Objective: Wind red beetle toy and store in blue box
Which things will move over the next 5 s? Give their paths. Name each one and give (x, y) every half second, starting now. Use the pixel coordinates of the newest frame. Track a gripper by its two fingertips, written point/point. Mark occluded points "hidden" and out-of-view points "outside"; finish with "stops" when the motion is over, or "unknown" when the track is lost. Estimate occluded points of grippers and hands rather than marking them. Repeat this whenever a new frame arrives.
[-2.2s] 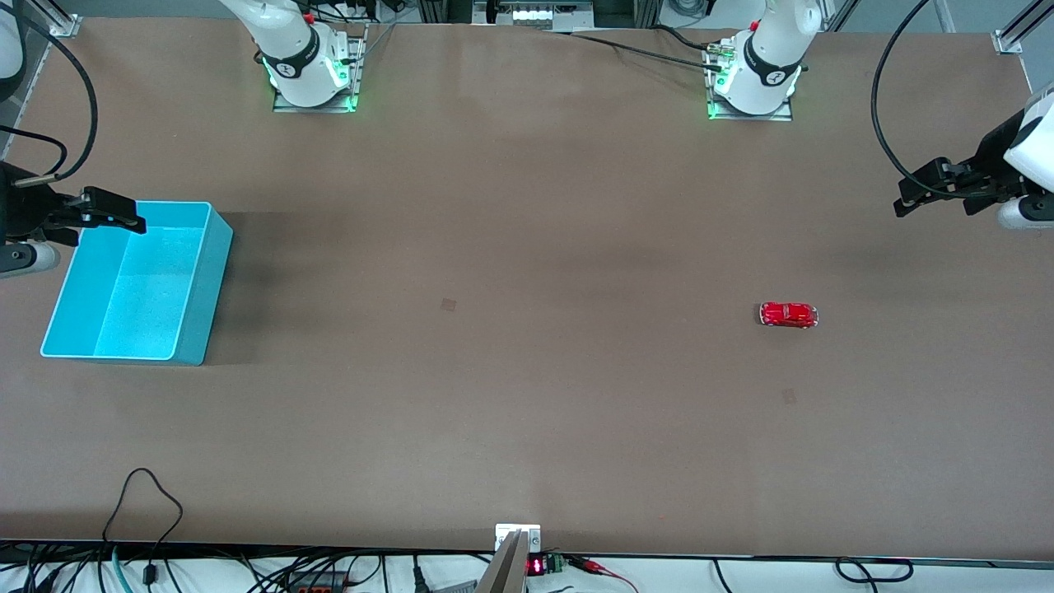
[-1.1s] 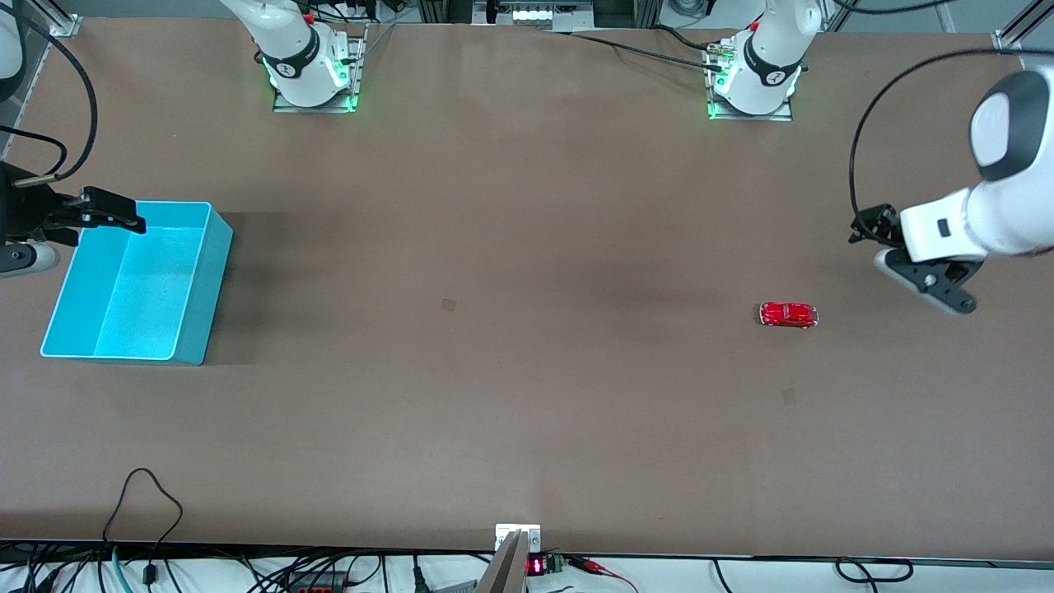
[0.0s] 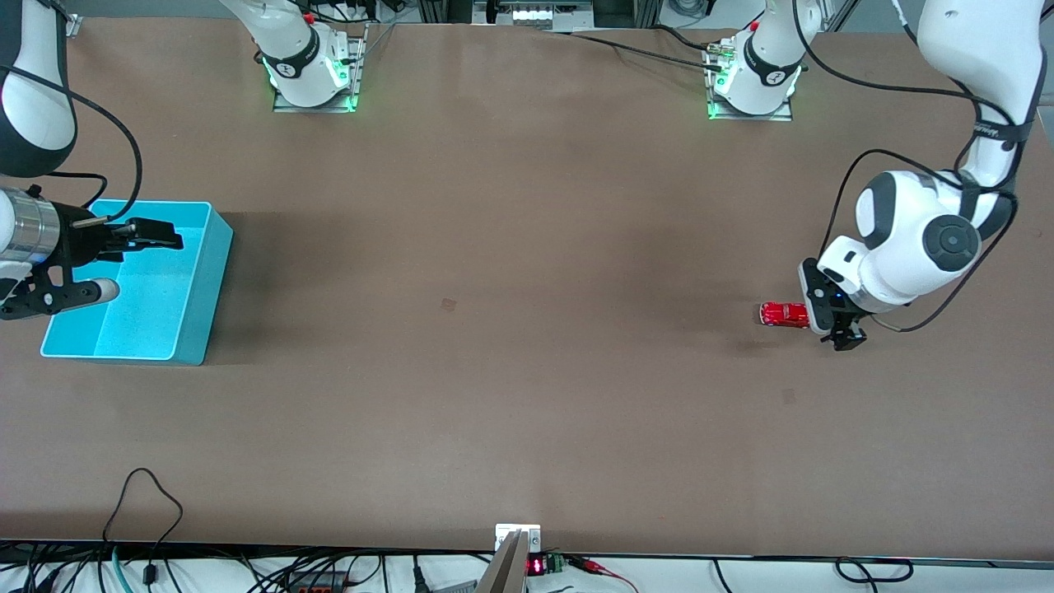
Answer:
red beetle toy car: (787, 315) (787, 315) (787, 315) (788, 315) (799, 316) (824, 314) (802, 311) (682, 307) (561, 303) (442, 297) (359, 294)
robot's left gripper: (813, 294)/(825, 337) (797, 294)/(806, 333) (793, 303)/(797, 324) (793, 304)/(797, 323) (799, 304)/(804, 323) (837, 303)/(842, 322) (851, 290)/(856, 321) (857, 287)/(860, 333) (834, 294)/(852, 340) (828, 322)/(872, 360) (836, 334)/(891, 348)
robot's right gripper: (123, 255)/(178, 243) (126, 256)/(181, 244) (145, 258)/(198, 247) (161, 237)/(213, 230) (166, 232)/(217, 229) stops

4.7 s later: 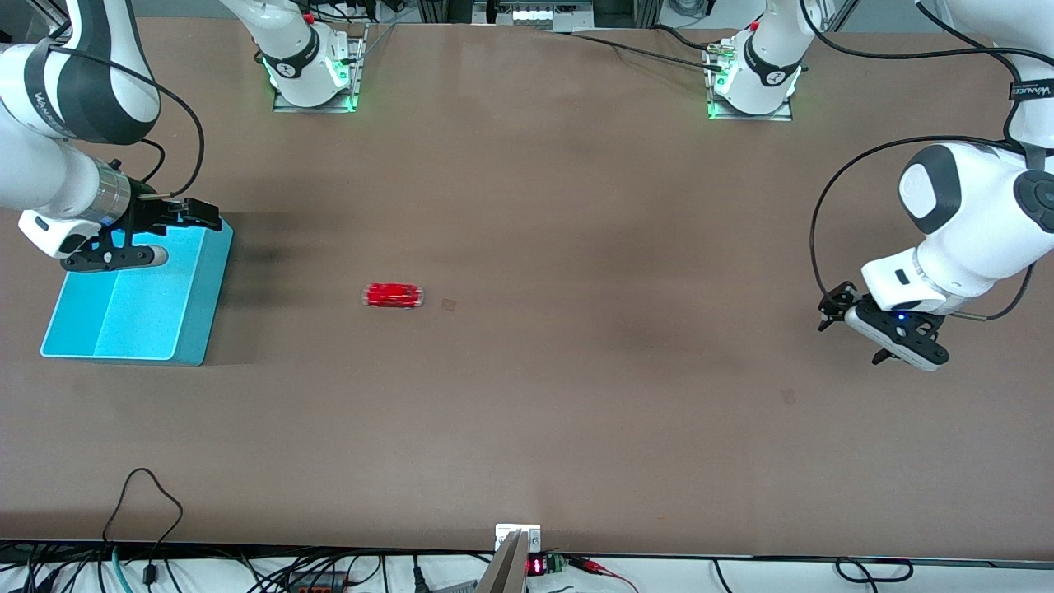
red beetle toy car: (394, 295) (334, 293) (324, 292) (319, 292) (319, 292) (319, 292) (319, 292) (319, 292) (319, 296) (290, 299) (193, 279)
robot's left gripper: (823, 327)/(872, 357) (860, 321)/(917, 330) (884, 276)/(945, 277) (885, 240)/(945, 240) (885, 234)/(944, 235) stops
robot's right gripper: (166, 231)/(216, 226) (174, 240)/(220, 219) (215, 254)/(250, 220) (245, 282)/(266, 241) (282, 303)/(295, 261) (317, 301)/(322, 261) (321, 304)/(326, 265) (314, 307)/(318, 272) (316, 303)/(319, 285) (283, 308)/(298, 291) (182, 281)/(205, 277)

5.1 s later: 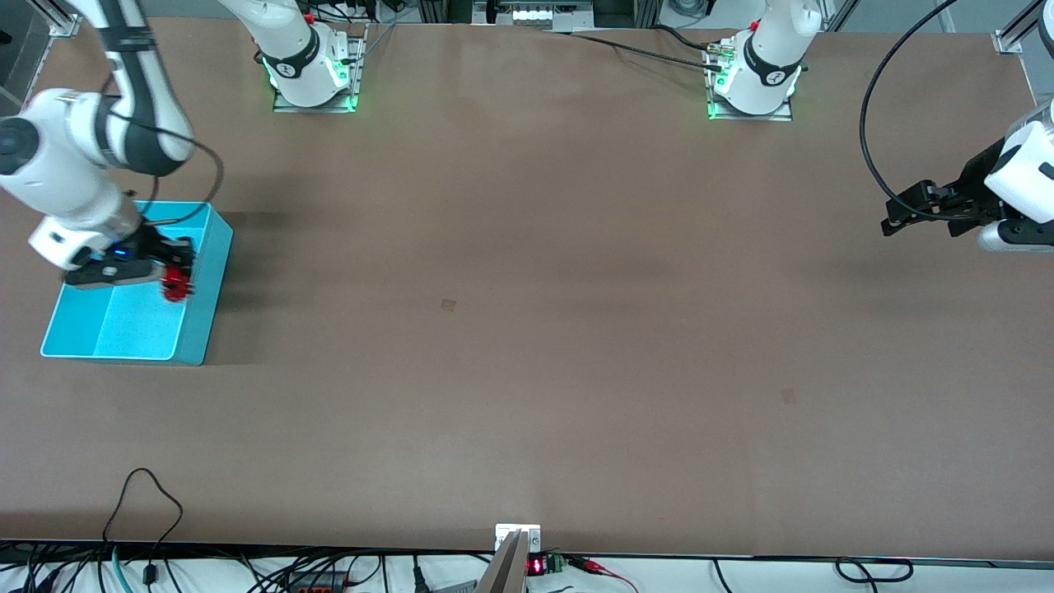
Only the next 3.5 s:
red beetle toy car: (176, 275) (152, 256) (164, 264) stops
robot's right gripper: (165, 276)/(189, 273) (140, 254)/(162, 256) (158, 264)/(178, 264) (138, 265)/(175, 266) (65, 250)/(121, 245) (67, 203)/(132, 196) (35, 178)/(107, 171) (38, 191)/(108, 188)

